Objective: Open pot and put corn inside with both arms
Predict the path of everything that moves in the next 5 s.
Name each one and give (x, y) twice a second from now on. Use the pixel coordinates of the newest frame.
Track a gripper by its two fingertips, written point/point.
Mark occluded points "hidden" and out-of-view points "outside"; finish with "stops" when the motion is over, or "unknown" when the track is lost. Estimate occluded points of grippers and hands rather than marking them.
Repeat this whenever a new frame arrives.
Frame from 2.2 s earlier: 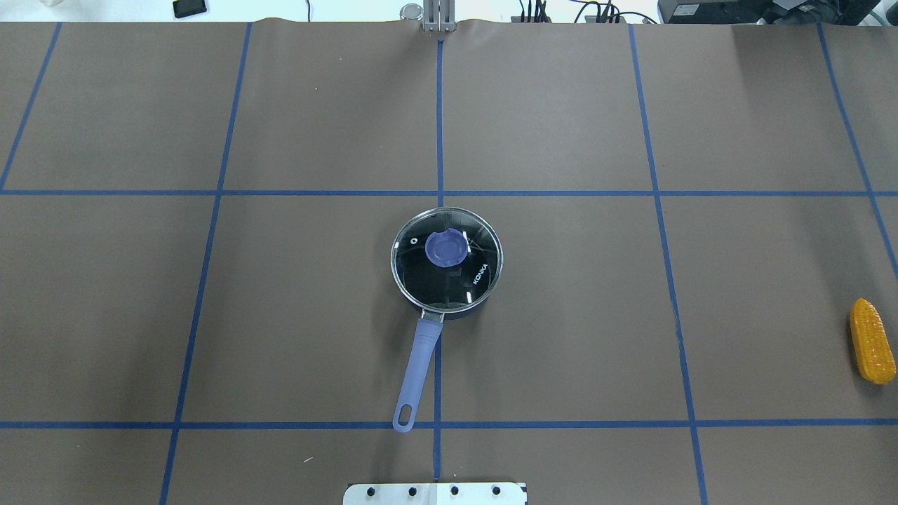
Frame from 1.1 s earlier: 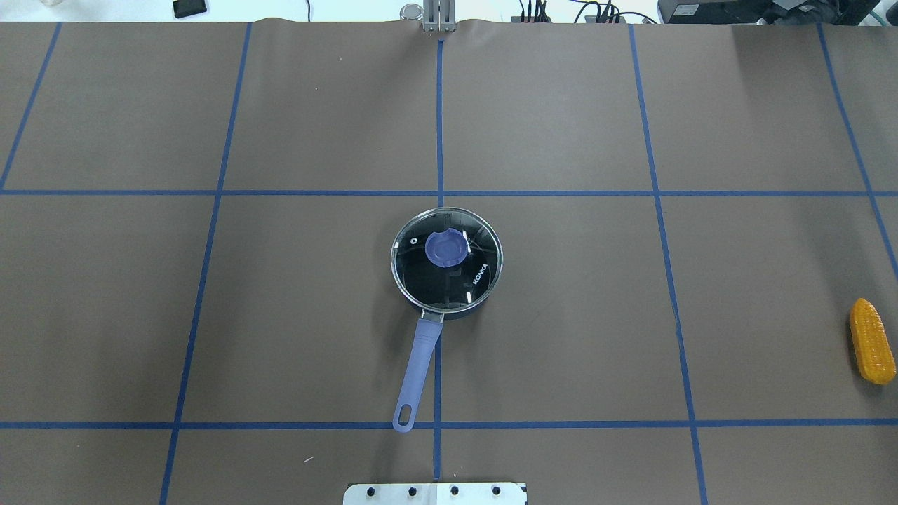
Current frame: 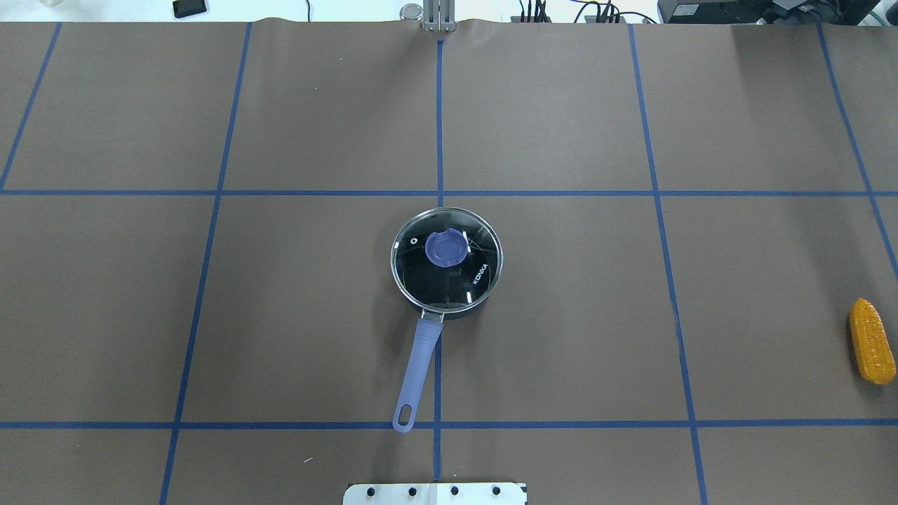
robot's left gripper: outside (30, 76)/(84, 85) (207, 118)/(266, 118) (335, 187)/(397, 185) (423, 247)/(483, 238) (423, 261)/(480, 251) (419, 262)/(476, 252) (424, 259)/(480, 250) (428, 258)/(470, 251) (428, 255)/(469, 249) (418, 246)/(462, 240)

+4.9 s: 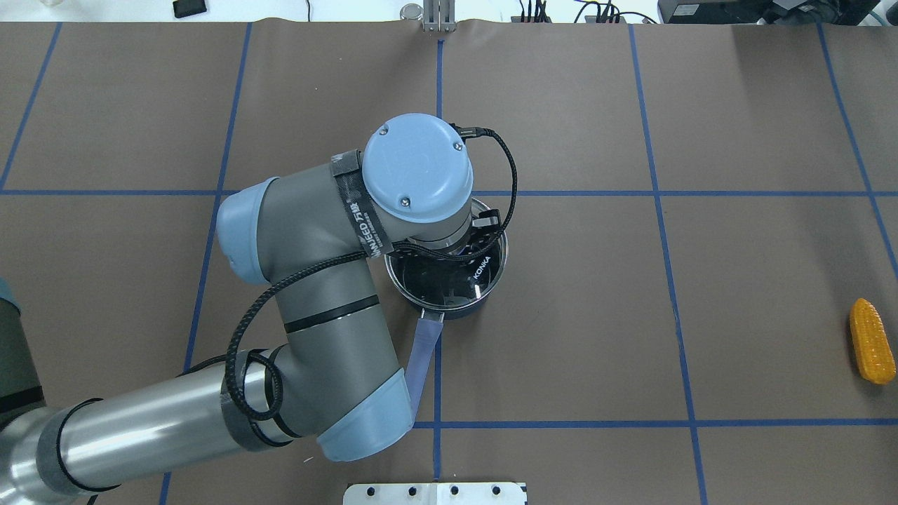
glass lid with blue knob: (446, 252) (366, 224) (272, 213) (177, 217) (128, 253) (108, 278) stops
robot's left gripper: (424, 249)/(467, 242) (340, 220)/(384, 221) (255, 197)/(295, 205) (156, 206)/(192, 221) (98, 247)/(128, 265) (87, 265)/(114, 283) (85, 265)/(113, 284) (54, 228)/(95, 250) outside/(2, 160) outside outside

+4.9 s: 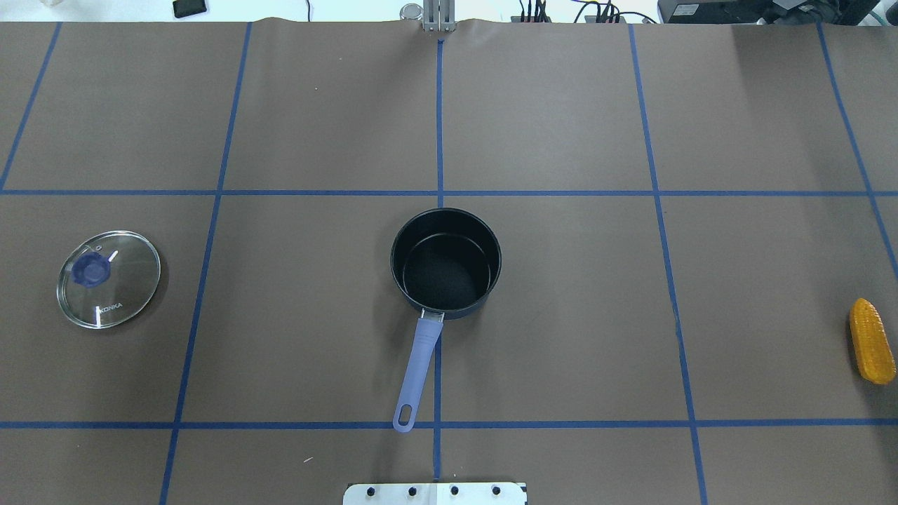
yellow corn cob: (871, 341) (871, 341) (870, 341) (868, 342) (855, 333) (783, 295) (629, 226) (512, 209) (466, 241) (450, 248) (443, 260)
robot's right gripper: outside (876, 284)/outside (851, 320)/outside (836, 344)/(884, 340) (840, 346)/(863, 344) (770, 295)/(790, 292) (610, 219)/(630, 217) (490, 208)/(516, 209) (444, 241)/(471, 242) (429, 245)/(455, 245) (414, 240)/(466, 242)

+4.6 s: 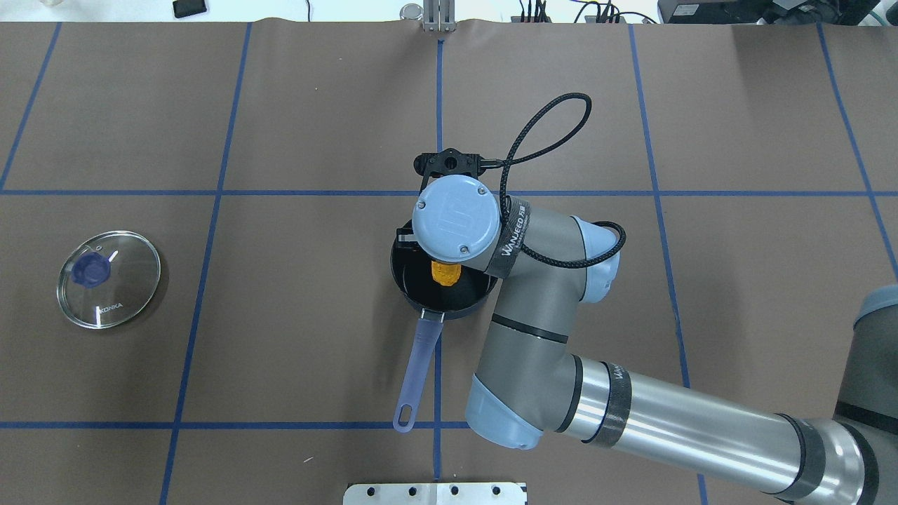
yellow corn cob: (446, 248) (441, 265) (438, 275) stops
robot's right gripper: (427, 244)/(454, 244) (413, 237)/(469, 238) (475, 179)/(530, 179) (617, 127)/(671, 116) (788, 131)/(840, 114) outside outside stops

